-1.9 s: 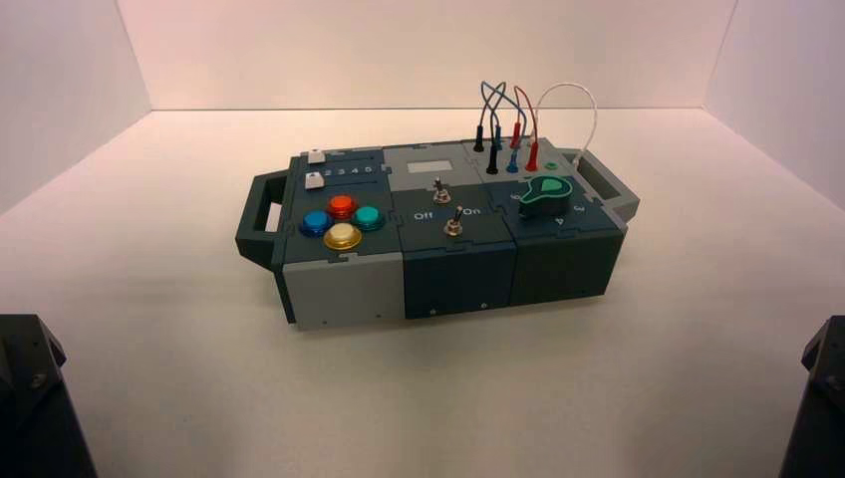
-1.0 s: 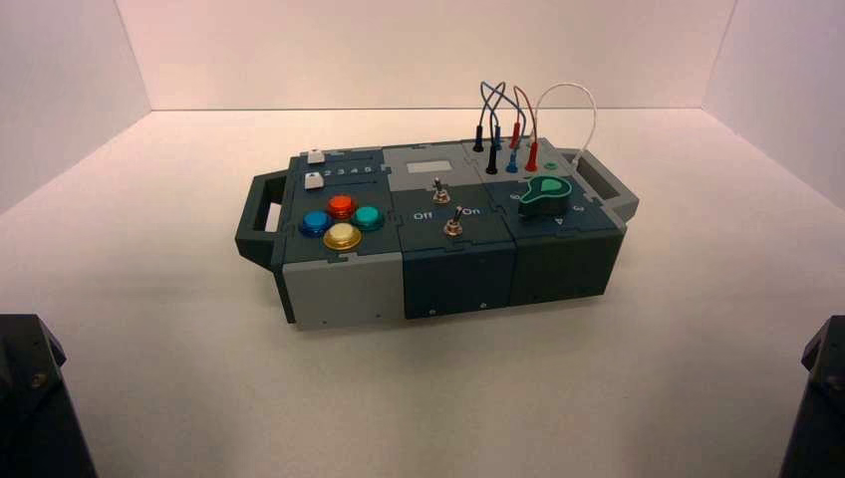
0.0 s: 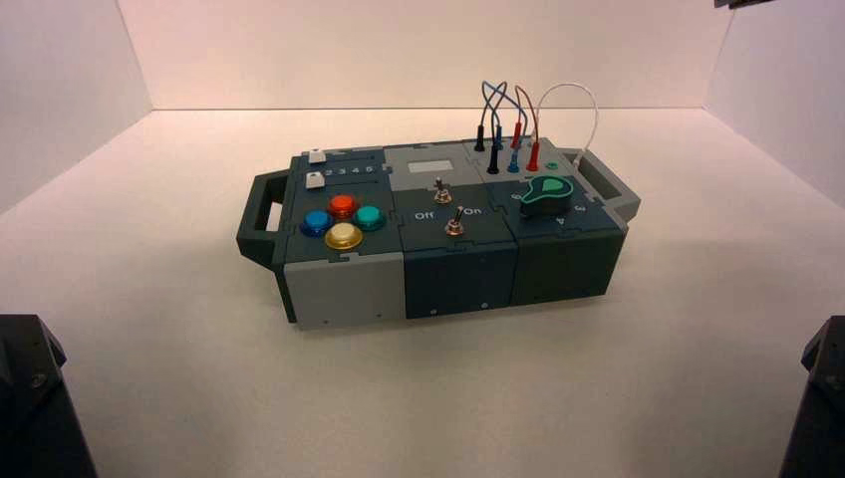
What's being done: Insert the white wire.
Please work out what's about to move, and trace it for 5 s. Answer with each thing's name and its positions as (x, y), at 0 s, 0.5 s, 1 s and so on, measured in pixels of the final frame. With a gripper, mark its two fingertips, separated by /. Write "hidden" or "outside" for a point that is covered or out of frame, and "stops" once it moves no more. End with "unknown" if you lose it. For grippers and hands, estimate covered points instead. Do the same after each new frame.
robot's left gripper: outside (259, 32)/(259, 32) (325, 76)/(325, 76) (392, 111)/(392, 111) (407, 112)/(407, 112) (412, 123)/(412, 123) (413, 128)/(414, 128) stops
robot's right gripper: outside (674, 52)/(718, 61) (641, 66)/(702, 78) (626, 80)/(686, 91) (601, 88)/(676, 100) (585, 107)/(660, 118) (568, 127)/(636, 136) (560, 138)/(625, 146) (558, 142)/(619, 149) (559, 146)/(615, 153) (566, 153)/(605, 157)

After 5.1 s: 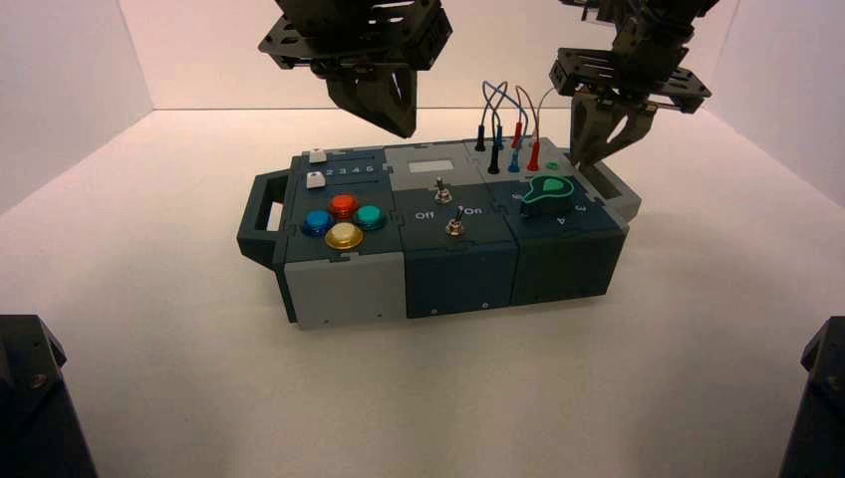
robot's right gripper: (567, 153)/(604, 157) (574, 153)/(594, 155) (579, 155)/(590, 156) (583, 133)/(593, 133) (588, 124)/(598, 124) (592, 122)/(602, 122) (588, 123)/(598, 123) (574, 126)/(584, 126) (567, 122)/(577, 122) (562, 128)/(572, 128) (562, 133)/(572, 132)

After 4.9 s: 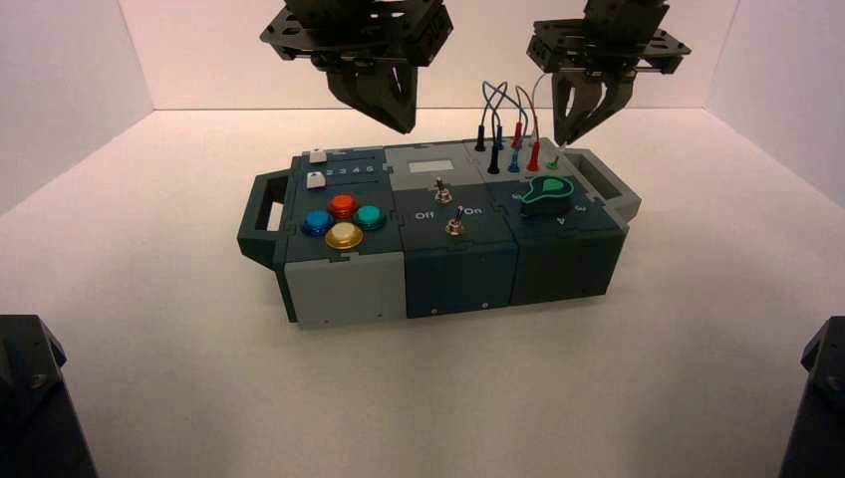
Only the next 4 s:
robot's left gripper: (415, 126)/(415, 126) (415, 125)/(415, 125) (415, 125)/(415, 125) (414, 125)/(414, 125) (414, 125)/(414, 125) (414, 125)/(414, 125) (414, 125)/(414, 125) (411, 122)/(411, 122) (375, 84)/(375, 84)
robot's right gripper: (561, 133)/(572, 132) (560, 136)/(571, 136) (556, 139)/(566, 138) (553, 138)/(563, 137) (552, 143)/(562, 142) (550, 147)/(560, 146) (543, 144)/(568, 142) (533, 146)/(583, 140) (536, 138)/(587, 133)

